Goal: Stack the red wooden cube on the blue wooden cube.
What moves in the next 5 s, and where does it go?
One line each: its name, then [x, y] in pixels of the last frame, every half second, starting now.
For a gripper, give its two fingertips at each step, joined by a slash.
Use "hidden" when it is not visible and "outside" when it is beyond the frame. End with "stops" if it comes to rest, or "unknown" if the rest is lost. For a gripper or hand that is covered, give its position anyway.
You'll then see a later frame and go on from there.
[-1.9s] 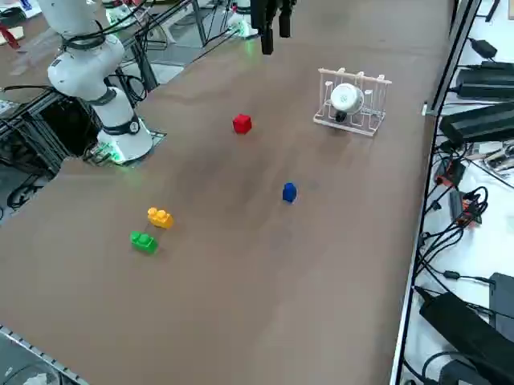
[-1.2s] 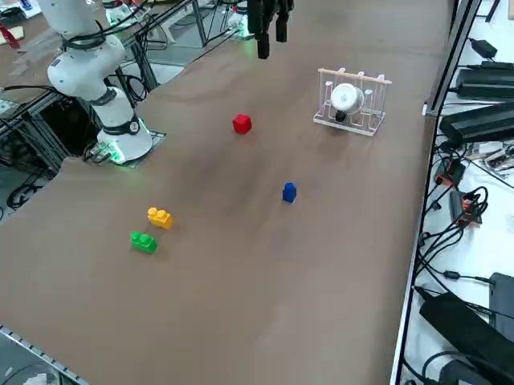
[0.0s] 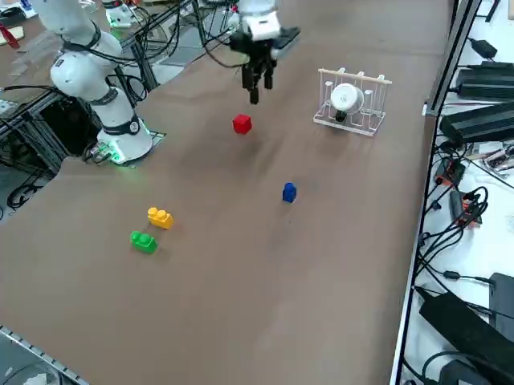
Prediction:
red wooden cube: [242, 124] [242, 124] [242, 124] [242, 124] [242, 124] [242, 124] [244, 122] [254, 118] [263, 113] [274, 116] [286, 126]
gripper: [255, 103]/[269, 89] [248, 117]/[263, 103] [248, 121]/[262, 107] [243, 126]/[258, 113] [241, 127]/[255, 113] [237, 129]/[251, 116] [235, 130]/[248, 117] [238, 130]/[247, 121] [252, 124]/[261, 114] [272, 114]/[279, 103] [283, 131]/[287, 118]

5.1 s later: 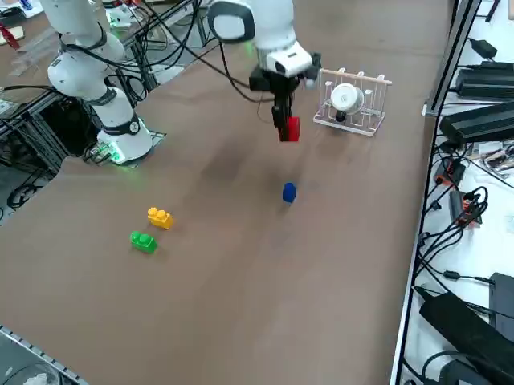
red wooden cube: [289, 128] [290, 151] [290, 169] [291, 174] [292, 179] stops
gripper: [285, 140]/[289, 126] [286, 168]/[289, 152] [285, 181]/[289, 165] [286, 184]/[291, 168] [287, 189]/[291, 173] stops

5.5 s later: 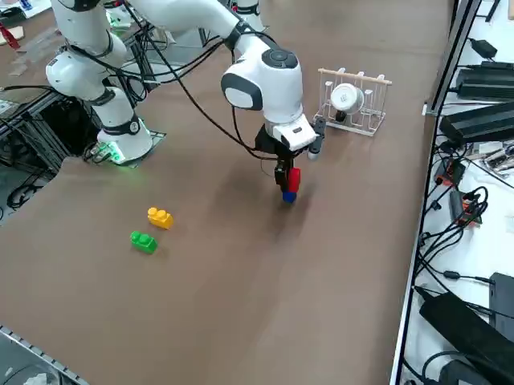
gripper: [285, 190]/[290, 173] [285, 190]/[290, 174] [285, 190]/[290, 173] [285, 189]/[290, 173] [285, 190]/[290, 173] [284, 191]/[290, 169] [284, 191]/[291, 169] [290, 183]/[296, 161] [296, 136]/[304, 114] [284, 76]/[295, 54] [269, 43]/[285, 25]

